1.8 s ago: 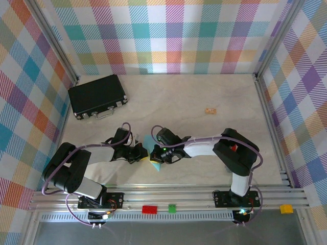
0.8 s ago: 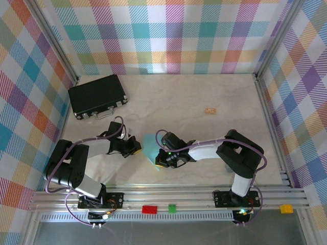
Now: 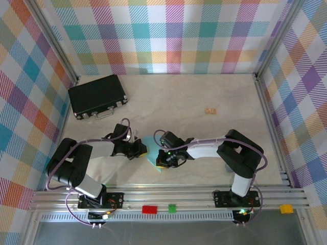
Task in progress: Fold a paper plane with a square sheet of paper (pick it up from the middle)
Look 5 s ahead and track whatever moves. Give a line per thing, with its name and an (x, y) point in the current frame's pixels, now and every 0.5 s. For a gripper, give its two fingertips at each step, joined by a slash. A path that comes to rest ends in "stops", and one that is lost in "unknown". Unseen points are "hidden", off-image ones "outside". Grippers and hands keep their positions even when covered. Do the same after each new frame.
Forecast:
robot's left gripper: (148, 152)/(148, 152) (148, 153)/(148, 153) (148, 153)/(148, 153) (148, 153)/(148, 153) (148, 153)/(148, 152) (147, 153)/(147, 153) (151, 148)/(151, 148) (151, 161)/(151, 161) (140, 153)/(140, 153) (139, 151)/(140, 150) (138, 152)/(141, 150)
robot's right gripper: (157, 166)/(157, 166) (147, 158)/(147, 158) (150, 163)/(150, 163) (156, 168)/(157, 168) (162, 172)/(162, 172) (156, 167)/(156, 167) (156, 168)/(157, 168) (157, 168)/(157, 168) (158, 169)/(158, 169) (160, 155)/(165, 156) (159, 153)/(167, 154)

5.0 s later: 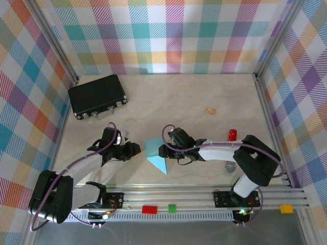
light blue paper: (156, 153) (154, 153) (156, 153) (157, 152) (157, 150) (158, 150) (159, 150) (159, 150) (151, 149) stops
robot's left gripper: (138, 152)/(141, 150) (140, 154)/(144, 152) (142, 152)/(147, 148) (145, 150)/(150, 145) (143, 150)/(149, 146) (148, 147)/(151, 144) (152, 147)/(154, 144) (153, 143)/(153, 143) (145, 141)/(145, 141) (146, 143)/(147, 141) (147, 142)/(148, 141)
robot's right gripper: (159, 153)/(167, 154) (161, 156)/(161, 156) (164, 156)/(165, 156) (163, 153)/(163, 153) (165, 153)/(165, 153) (166, 152)/(166, 152) (166, 153)/(166, 153) (167, 153)/(171, 154) (176, 142)/(181, 142) (156, 163)/(161, 158) (154, 161)/(158, 156)

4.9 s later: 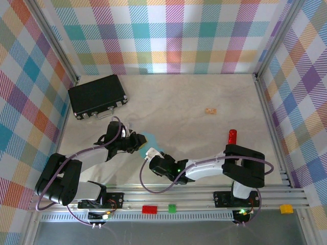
robot's left gripper: (147, 142)/(148, 141) (147, 143)/(148, 142) (147, 143)/(147, 142) (146, 143)/(146, 142) (146, 143)/(146, 143) (146, 143)/(146, 143) (146, 144)/(146, 144) (139, 145)/(145, 140) (135, 145)/(142, 139) (139, 144)/(142, 142) (144, 146)/(145, 145)

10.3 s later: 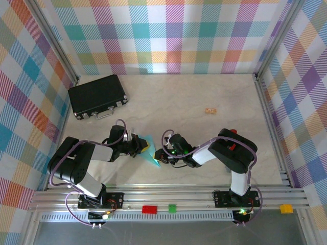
robot's right gripper: (153, 158)/(154, 158) (153, 158)/(153, 158) (153, 158)/(153, 158) (153, 158)/(153, 158) (153, 158)/(153, 158) (153, 158)/(153, 158) (153, 158)/(153, 158) (153, 158)/(153, 158) (153, 158)/(153, 158) (155, 162)/(156, 162) (155, 163)/(157, 164)

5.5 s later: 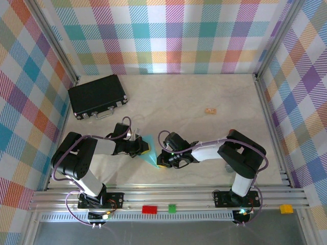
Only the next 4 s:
robot's right gripper: (157, 165)/(158, 165) (159, 166)/(159, 167) (159, 167)/(161, 168) (159, 163)/(159, 163) (148, 160)/(148, 160) (153, 163)/(153, 163) (157, 166)/(157, 166) (151, 157)/(151, 158) (150, 158)/(151, 158)

